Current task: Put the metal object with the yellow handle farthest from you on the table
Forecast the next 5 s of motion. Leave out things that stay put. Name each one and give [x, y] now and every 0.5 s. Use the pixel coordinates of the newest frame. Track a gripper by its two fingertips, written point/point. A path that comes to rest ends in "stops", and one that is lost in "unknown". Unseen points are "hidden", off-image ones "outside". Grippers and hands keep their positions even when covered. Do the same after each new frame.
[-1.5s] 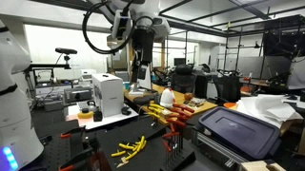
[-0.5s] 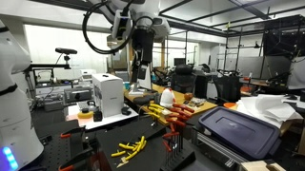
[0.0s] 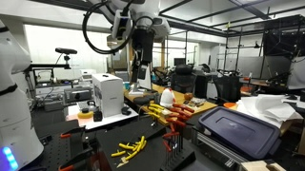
gripper: [142, 80]/[135, 82] [142, 81]/[134, 83] [149, 95]/[140, 93] [154, 110]/[142, 105] [157, 115]/[146, 109] [155, 113]/[145, 107] [156, 109]/[149, 104] [158, 108]/[154, 102] [160, 107]/[159, 99] [153, 102]/[154, 95] [150, 95]/[151, 90]

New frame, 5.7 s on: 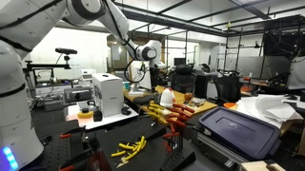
gripper: [154, 91]/[156, 86] [159, 99]/[161, 95] [161, 105]/[163, 101] [161, 111]/[163, 107] [162, 111]/[163, 109] [162, 110]/[162, 109] [160, 108]/[161, 107] [159, 100]/[160, 99] [158, 95]/[159, 94] stops

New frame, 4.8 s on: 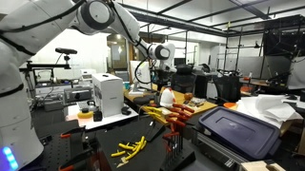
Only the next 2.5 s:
gripper: [158, 96]/[158, 95] [155, 96]/[155, 95] [149, 103]/[148, 101] [150, 117]/[146, 114] [148, 122]/[140, 116] [145, 110]/[137, 104]

